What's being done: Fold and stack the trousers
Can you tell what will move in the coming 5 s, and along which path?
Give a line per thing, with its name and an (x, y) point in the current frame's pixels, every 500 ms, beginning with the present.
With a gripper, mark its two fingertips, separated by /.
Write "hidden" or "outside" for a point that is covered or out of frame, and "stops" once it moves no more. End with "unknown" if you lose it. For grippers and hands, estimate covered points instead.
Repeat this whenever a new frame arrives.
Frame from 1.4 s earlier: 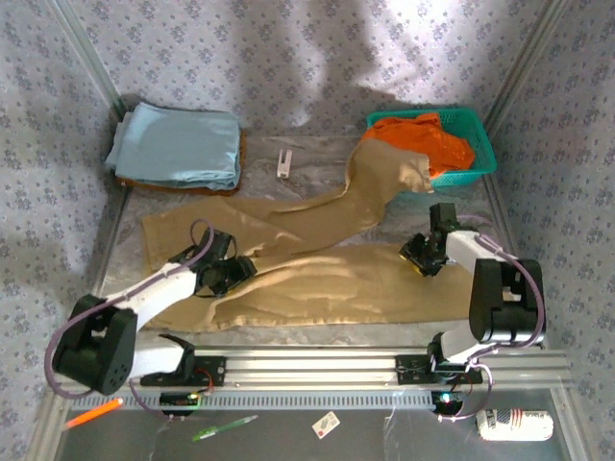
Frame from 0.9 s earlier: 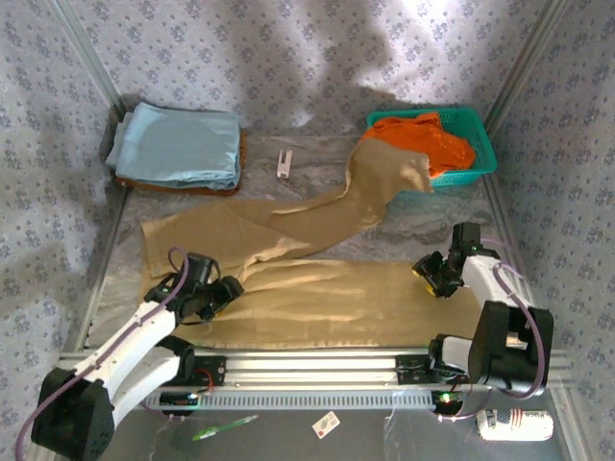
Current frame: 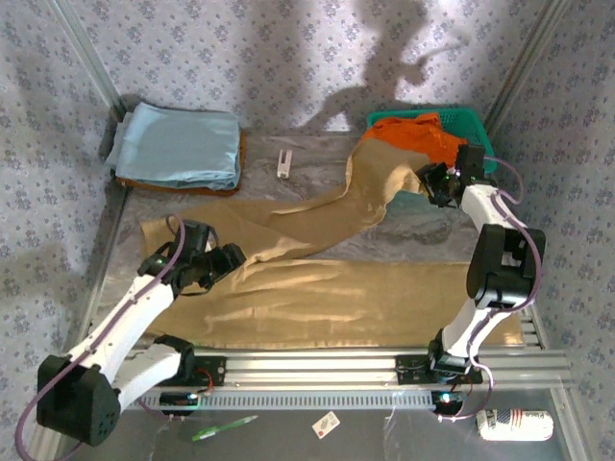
khaki trousers: (315, 273) (320, 275) (325, 277) (329, 279) (328, 275) (326, 272) (325, 270) (325, 270) (325, 271) (324, 267) (323, 263)
robot's left gripper: (224, 272)/(241, 259) (222, 273)/(240, 259) (224, 269)/(243, 256) (226, 259)/(245, 246) (216, 250)/(230, 233) (197, 239)/(209, 221) (194, 244)/(216, 222) (188, 274)/(205, 249) (181, 279)/(201, 254) (190, 291)/(209, 265) (188, 279)/(204, 252)
robot's right gripper: (418, 176)/(424, 188) (431, 164)/(431, 164) (515, 177)/(515, 178) (477, 239)/(477, 240) (476, 240)/(482, 254) (478, 238)/(488, 261) (438, 237)/(439, 237) (448, 240)/(448, 240) (445, 242)/(447, 245) (448, 277)/(448, 277) (457, 259)/(458, 259)

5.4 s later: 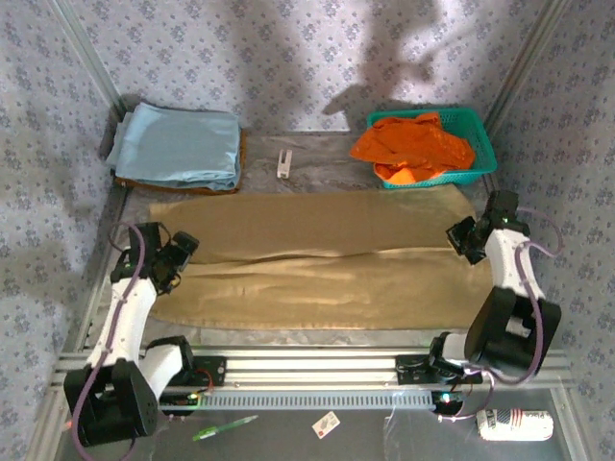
robot's left gripper: (174, 275)/(191, 246) (156, 268)/(175, 240) (147, 296)/(163, 264) (141, 325)/(149, 296) (156, 321)/(159, 310) (157, 305)/(157, 305) (162, 291)/(162, 291) (164, 286)/(164, 286) (165, 283)/(165, 283) (162, 280)/(162, 280) (151, 276)/(151, 276)
robot's right gripper: (451, 242)/(452, 243) (408, 263)/(419, 273) (400, 266)/(412, 274) (390, 264)/(401, 271) (389, 261)/(401, 269) (403, 258)/(415, 267) (405, 295)/(416, 307) (402, 313)/(409, 330) (398, 326)/(403, 337) (409, 319)/(409, 320) (420, 306)/(420, 306)

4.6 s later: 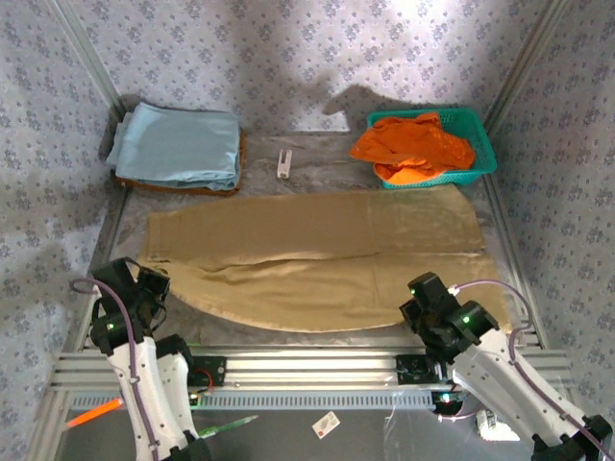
khaki trousers: (331, 259) (332, 255) (334, 250) (326, 246) (313, 243) (313, 239) (315, 236) stops
robot's left gripper: (162, 281)/(162, 281) (149, 274)/(149, 274) (143, 251)/(143, 251) (143, 234)/(143, 234) (146, 220)/(146, 220) (156, 207)/(156, 207) (167, 207)/(167, 207) (154, 226)/(170, 201) (196, 283)/(211, 263) (166, 289)/(171, 267) (188, 250)/(201, 232)
robot's right gripper: (409, 317)/(409, 317) (421, 309)/(422, 309) (418, 291)/(418, 291) (423, 232)/(423, 232) (413, 211)/(413, 211) (406, 202)/(406, 202) (403, 202)/(404, 202) (400, 191)/(414, 199) (384, 219)/(400, 224) (410, 246)/(425, 253) (406, 259)/(421, 265)

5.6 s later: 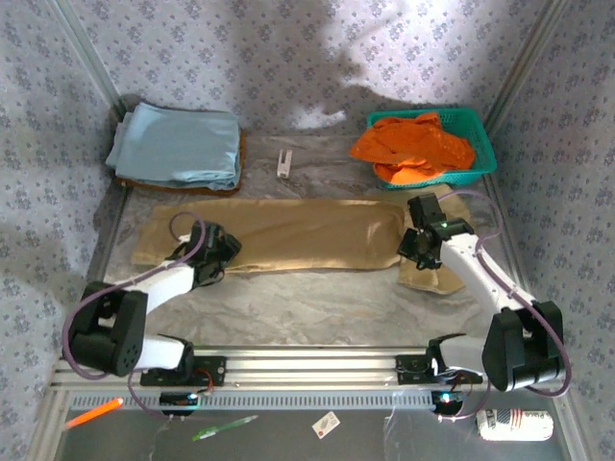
khaki trousers: (310, 235) (275, 250) (275, 249) (271, 248) (278, 246) (277, 245) (277, 245) (277, 245) (277, 245) (278, 246) (280, 248)
robot's left gripper: (221, 261)/(234, 246) (174, 279)/(182, 260) (185, 275)/(198, 251) (189, 266)/(203, 244) (198, 252)/(214, 232) (198, 250)/(215, 230) (211, 254)/(231, 234) (219, 261)/(239, 243) (218, 260)/(237, 241) (216, 262)/(234, 243) (238, 230)/(259, 218)
robot's right gripper: (407, 250)/(422, 257) (387, 269)/(396, 270) (363, 299)/(374, 295) (408, 243)/(408, 243) (447, 198)/(448, 198) (442, 193)/(445, 194) (443, 201)/(465, 212) (449, 251)/(459, 264) (447, 253)/(449, 257) (462, 268)/(466, 275) (434, 235)/(447, 250)

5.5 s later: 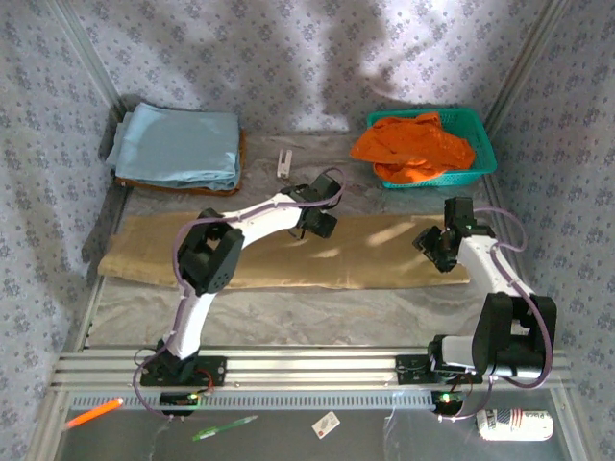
robot's left gripper: (305, 218)/(325, 227) (311, 212)/(319, 219) (314, 217)/(314, 217) (309, 201)/(312, 204) (311, 205)/(322, 217) (317, 215)/(321, 221) (318, 217)/(318, 217) (315, 211)/(315, 212) (282, 192)/(306, 203) (223, 240)/(247, 232) (196, 253)/(217, 238)
robot's right gripper: (419, 246)/(432, 259) (414, 249)/(428, 262) (417, 249)/(429, 262) (416, 253)/(429, 266) (416, 256)/(429, 270) (416, 256)/(429, 269) (417, 256)/(430, 270) (427, 258)/(438, 272) (421, 248)/(433, 261) (389, 256)/(390, 256) (417, 252)/(425, 260)

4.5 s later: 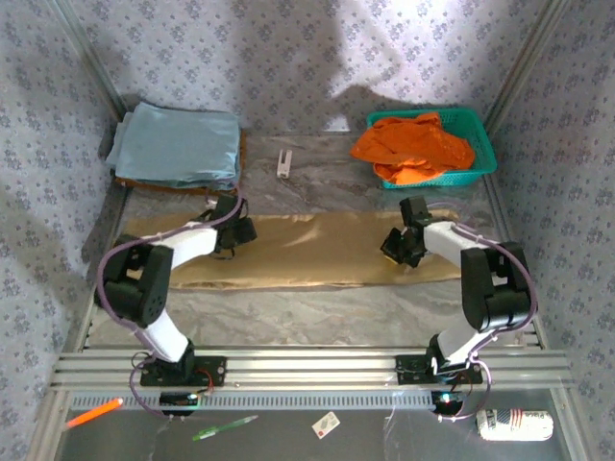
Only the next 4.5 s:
khaki trousers: (285, 251) (284, 254) (284, 254) (284, 254) (283, 254) (274, 253) (254, 255) (240, 256) (236, 256) (233, 256)
robot's left gripper: (223, 240)/(246, 231) (196, 254)/(216, 238) (202, 254)/(224, 238) (195, 277)/(218, 260) (192, 281)/(215, 263) (193, 282)/(216, 264) (193, 278)/(216, 260) (193, 275)/(217, 258) stops
robot's right gripper: (390, 256)/(390, 256) (417, 251)/(425, 260) (429, 209)/(452, 224) (439, 241)/(458, 254) (449, 246)/(450, 247) (439, 228)/(439, 228) (374, 222)/(374, 222) (289, 239)/(290, 239) (261, 248)/(263, 248) (234, 245)/(251, 246)

